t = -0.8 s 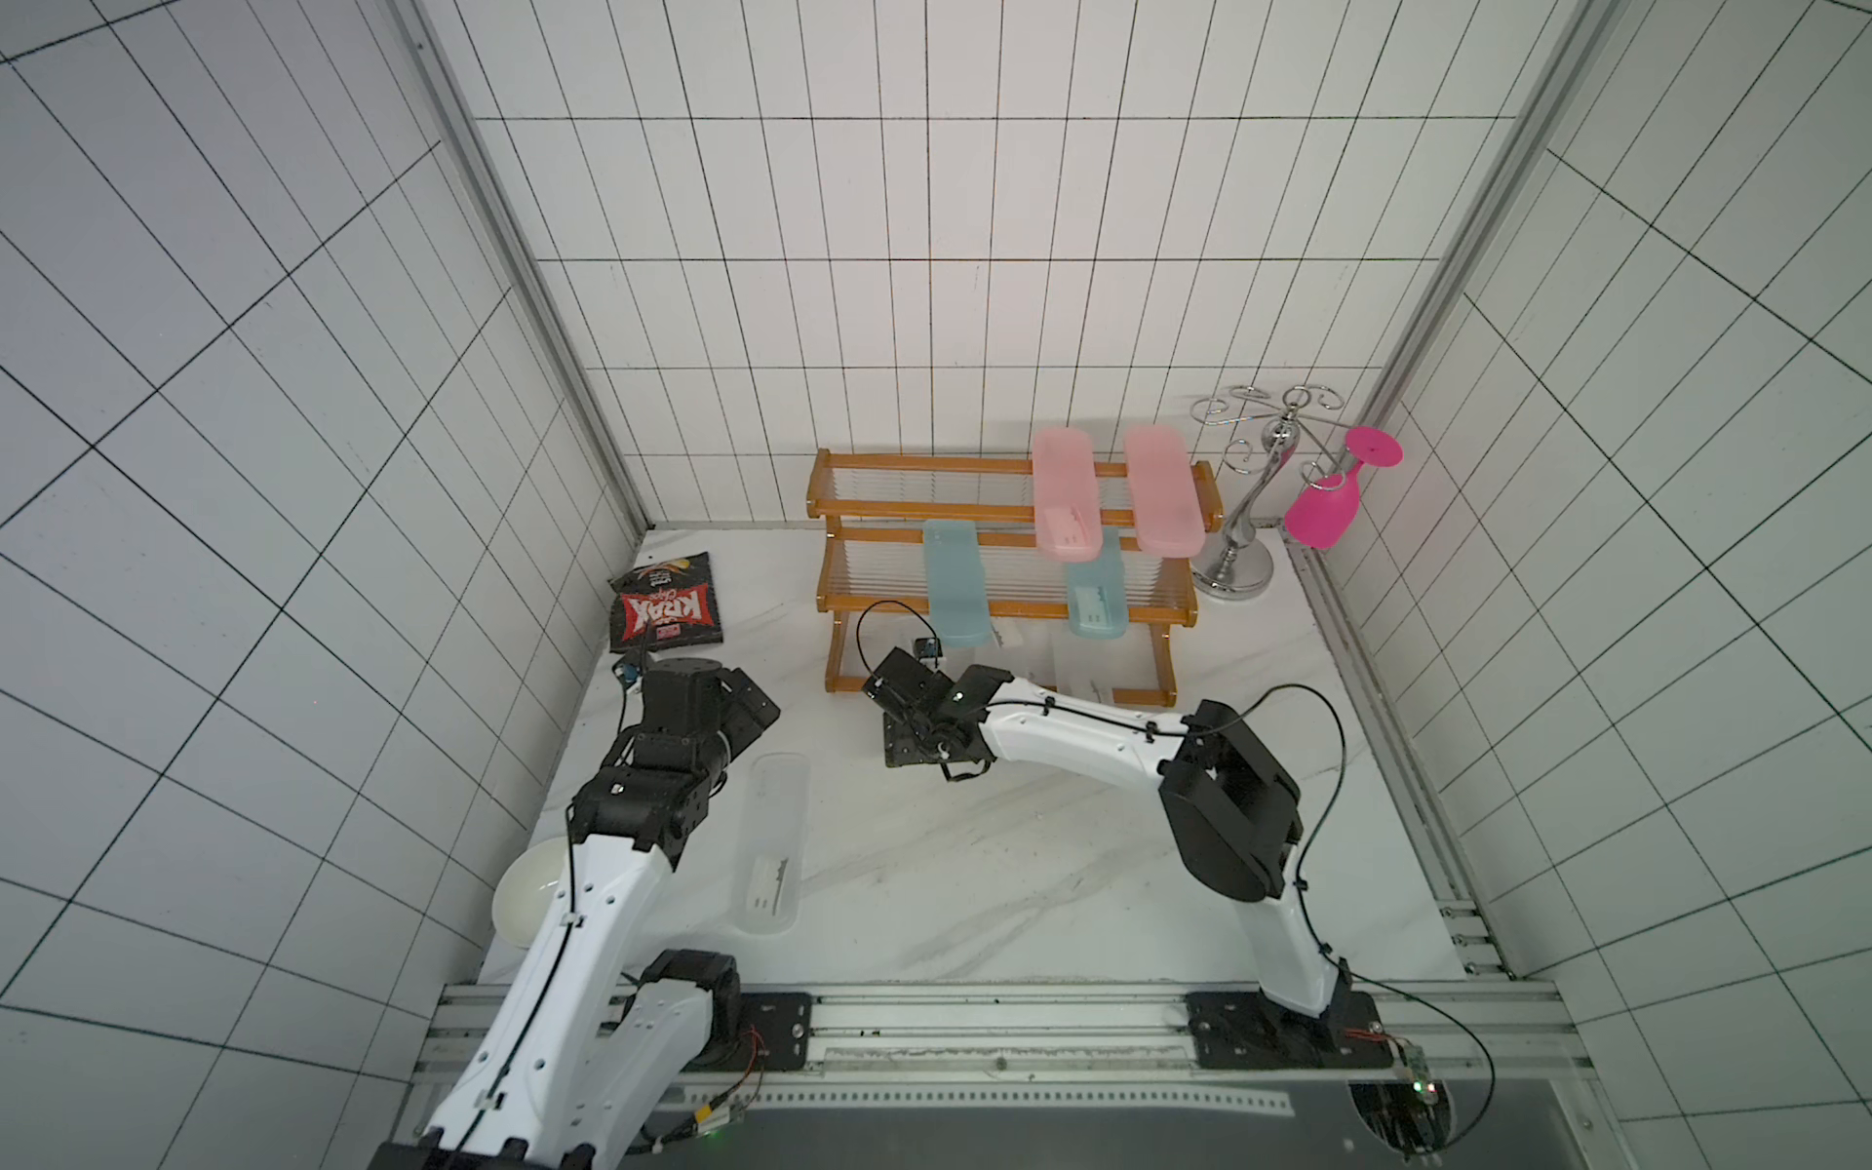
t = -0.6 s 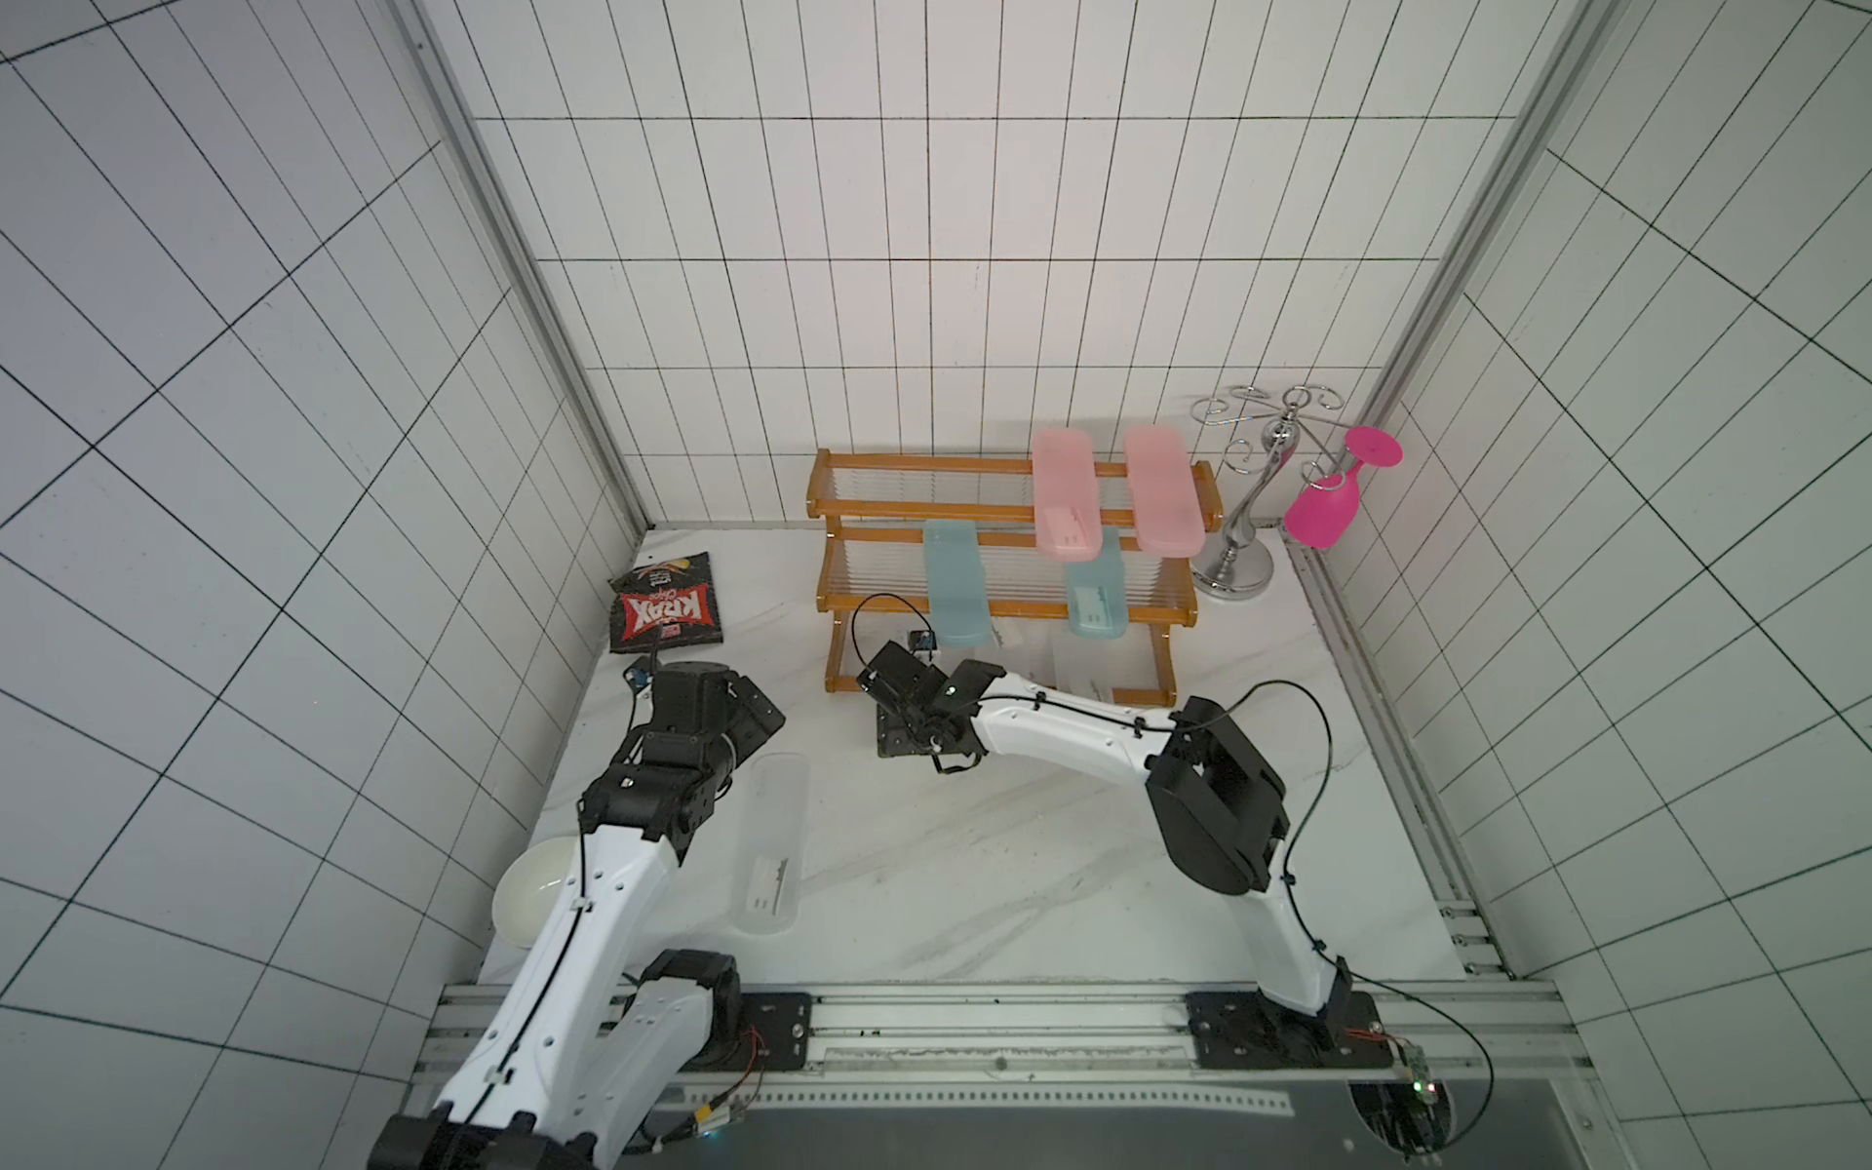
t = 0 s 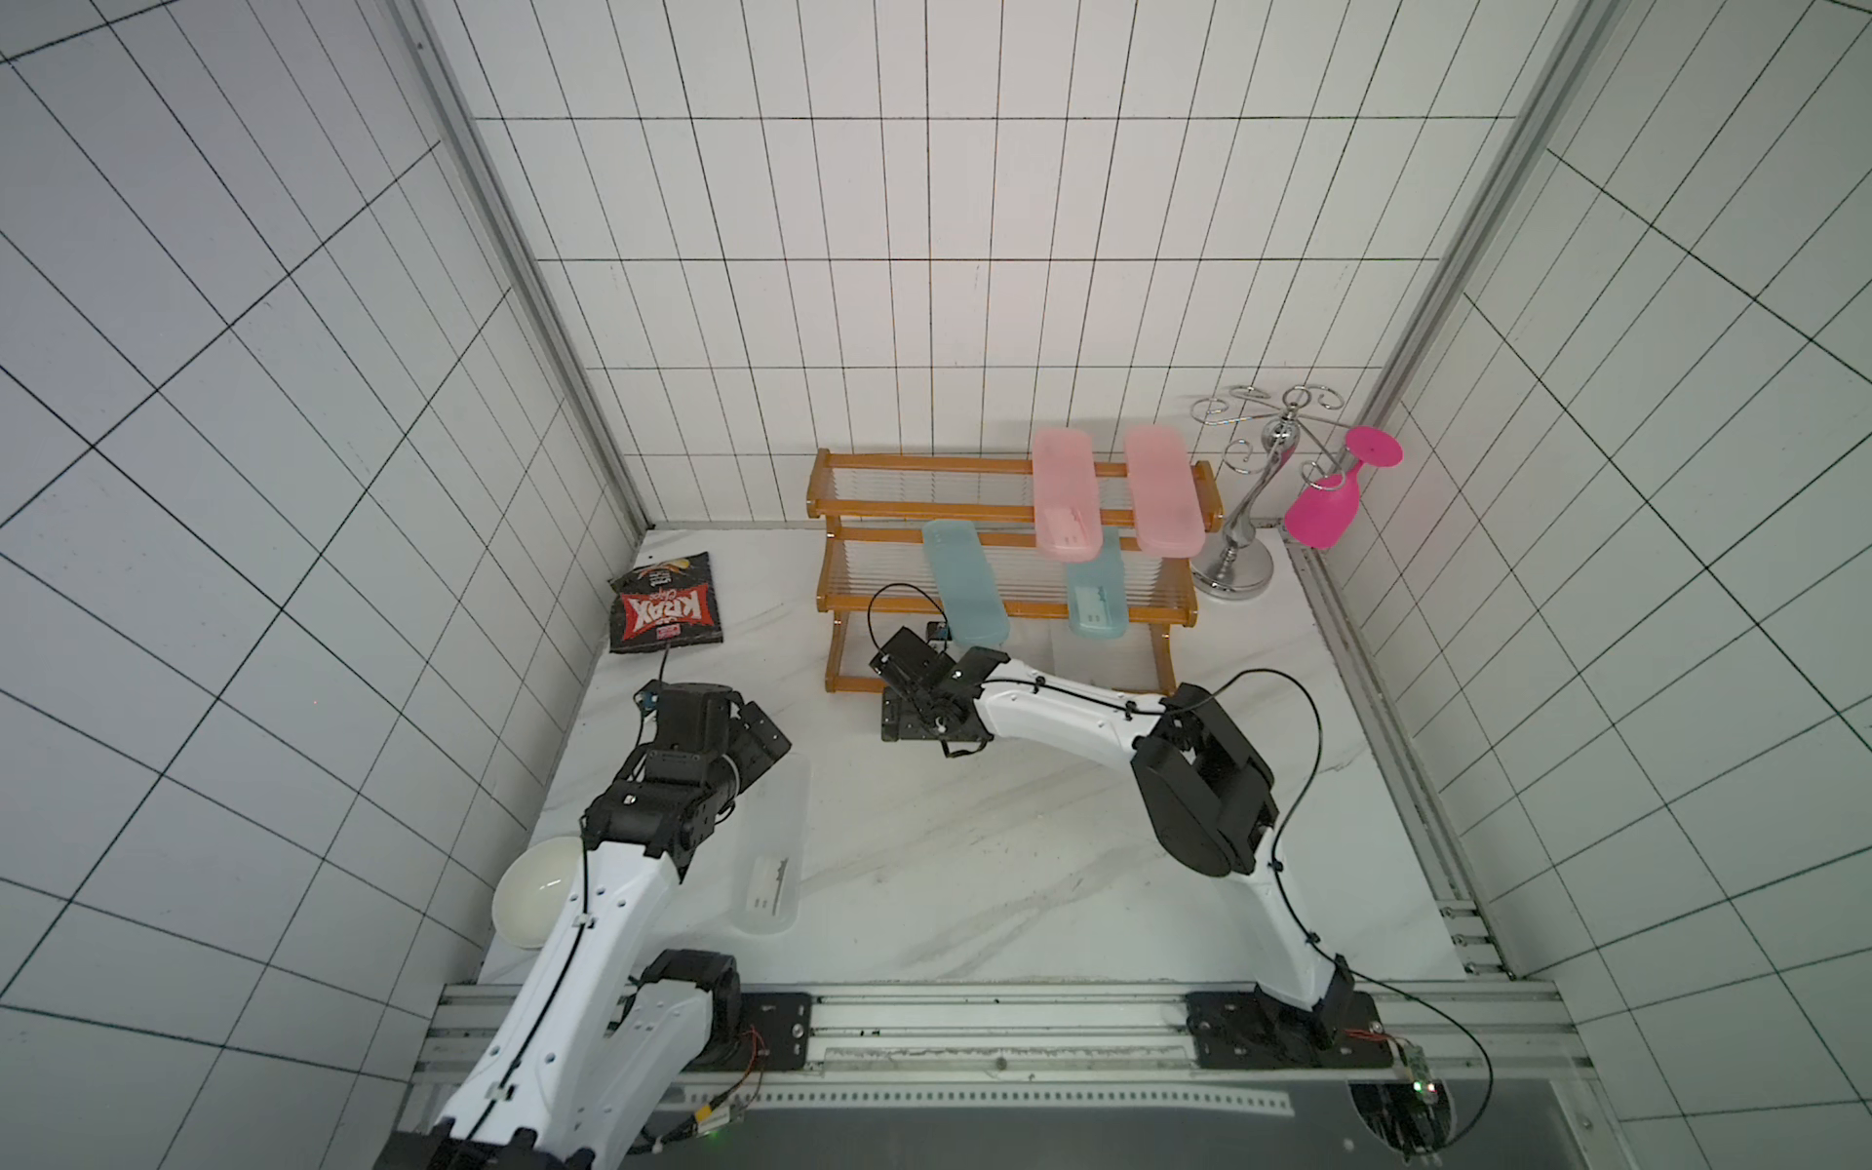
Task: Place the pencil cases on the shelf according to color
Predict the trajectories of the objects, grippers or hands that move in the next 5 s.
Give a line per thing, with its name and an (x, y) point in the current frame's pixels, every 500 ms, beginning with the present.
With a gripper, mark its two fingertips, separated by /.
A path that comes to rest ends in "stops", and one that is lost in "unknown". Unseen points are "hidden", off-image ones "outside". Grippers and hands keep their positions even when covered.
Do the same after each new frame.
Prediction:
clear pencil case with label: (769, 842) (769, 842) (787, 839) (813, 833) (825, 829) (828, 828) (829, 828) (832, 827) (841, 823) (846, 819) (846, 802)
robot's left gripper: (710, 779)/(769, 726) (723, 816)/(783, 762) (733, 872)/(798, 823) (780, 838)/(852, 811) (774, 869)/(852, 844) (786, 886)/(861, 864) (773, 905)/(851, 887) (774, 893)/(852, 870) (782, 912)/(859, 892) (812, 896)/(866, 882) (804, 868)/(862, 854)
robot's right gripper: (895, 717)/(961, 716) (879, 750)/(952, 743) (923, 800)/(996, 785) (969, 821)/(1040, 803) (999, 841)/(1069, 819) (997, 844)/(1067, 822) (995, 845)/(1066, 825) (995, 844)/(1065, 825) (999, 847)/(1069, 828) (1005, 839)/(1075, 821) (1030, 835)/(1102, 816)

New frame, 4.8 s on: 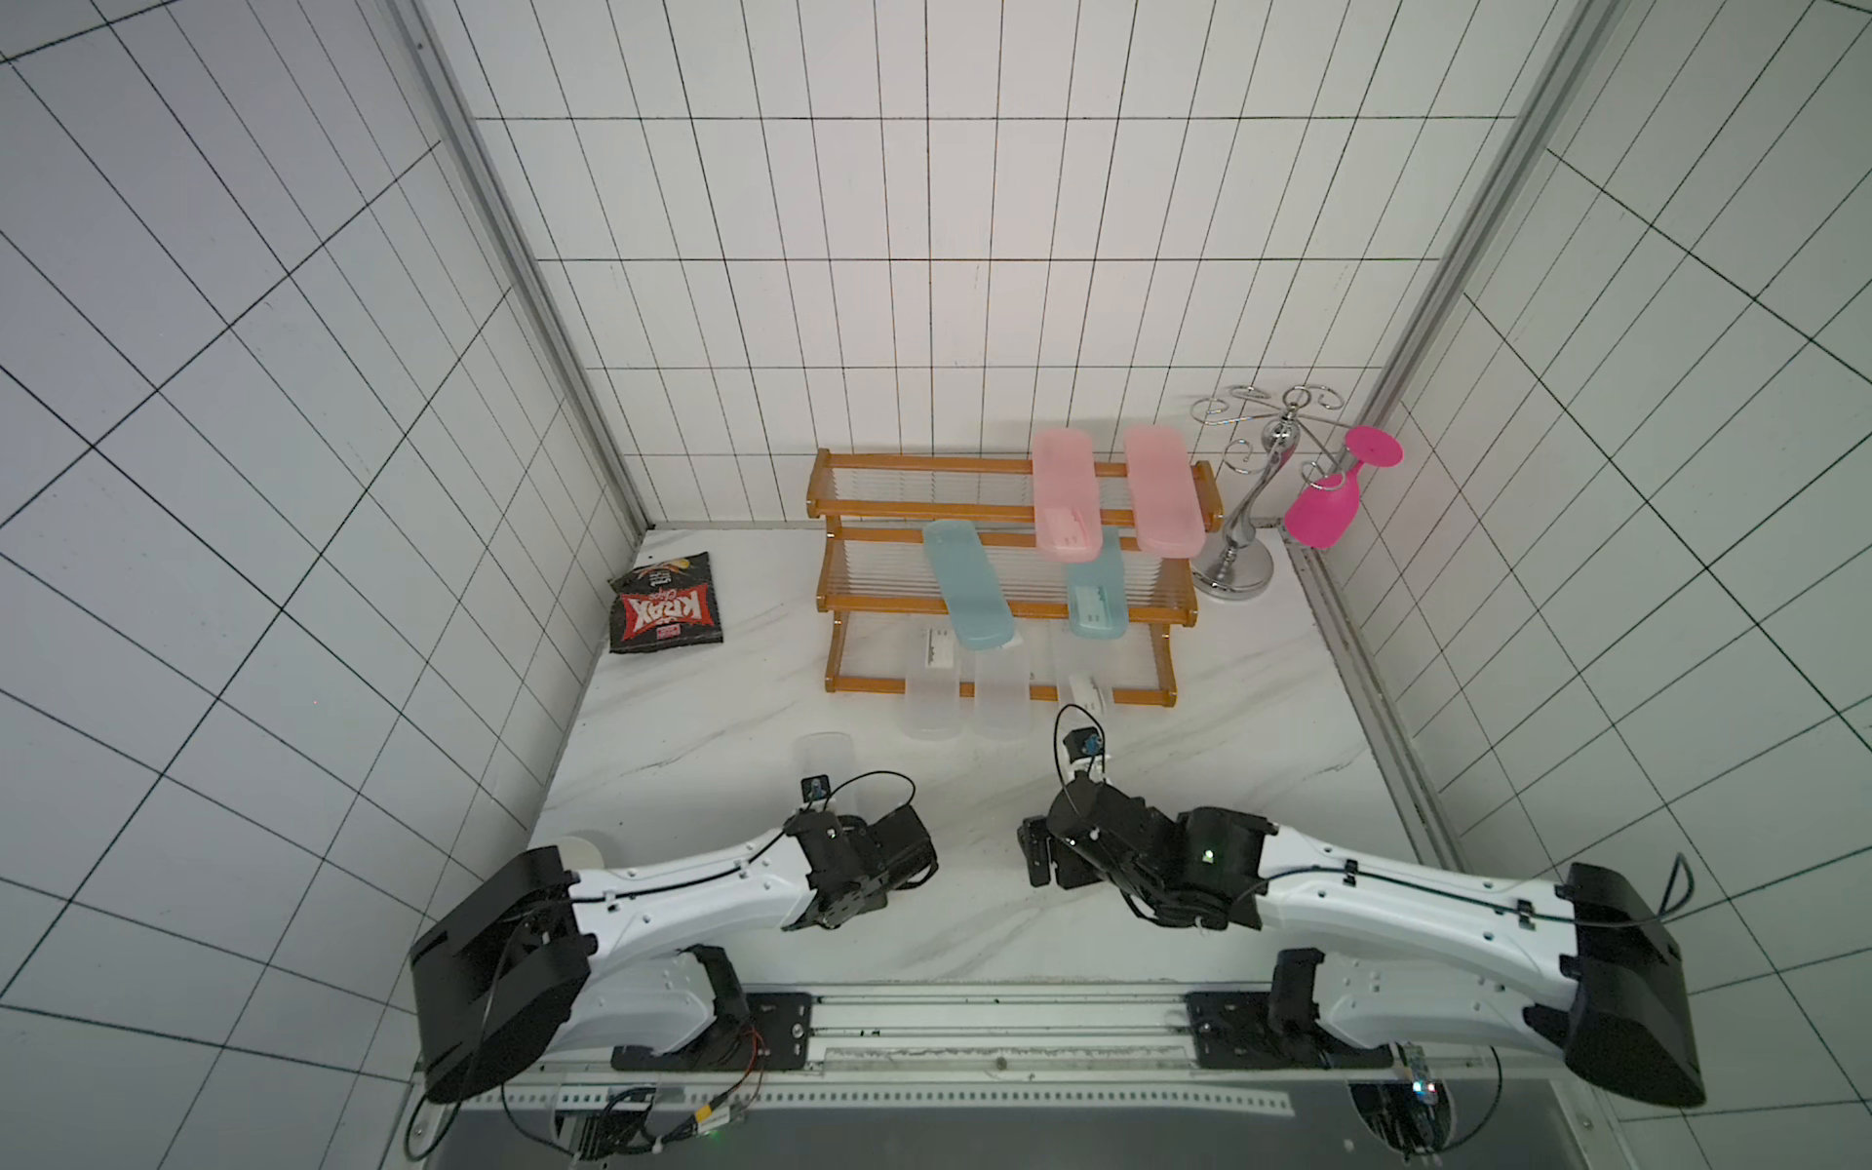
clear pencil case with label: (842, 819) (853, 777) (863, 736) (868, 698) (868, 672) stops
robot's left gripper: (799, 893)/(857, 879) (823, 806)/(882, 795) (837, 777)/(893, 773) (831, 749)/(884, 744) (836, 710)/(886, 705) (828, 702)/(895, 696) (820, 687)/(894, 682) (751, 689)/(832, 678) (676, 710)/(752, 682) (684, 689)/(757, 669) (697, 661)/(766, 645)
robot's right gripper: (1019, 837)/(1091, 819) (1040, 832)/(1112, 813) (1056, 817)/(1129, 802) (1060, 812)/(1134, 798) (1058, 816)/(1132, 801) (1060, 809)/(1134, 795) (1088, 783)/(1165, 775) (1195, 700)/(1279, 711) (1242, 691)/(1321, 707) (1251, 672)/(1326, 691) (1248, 673)/(1320, 692)

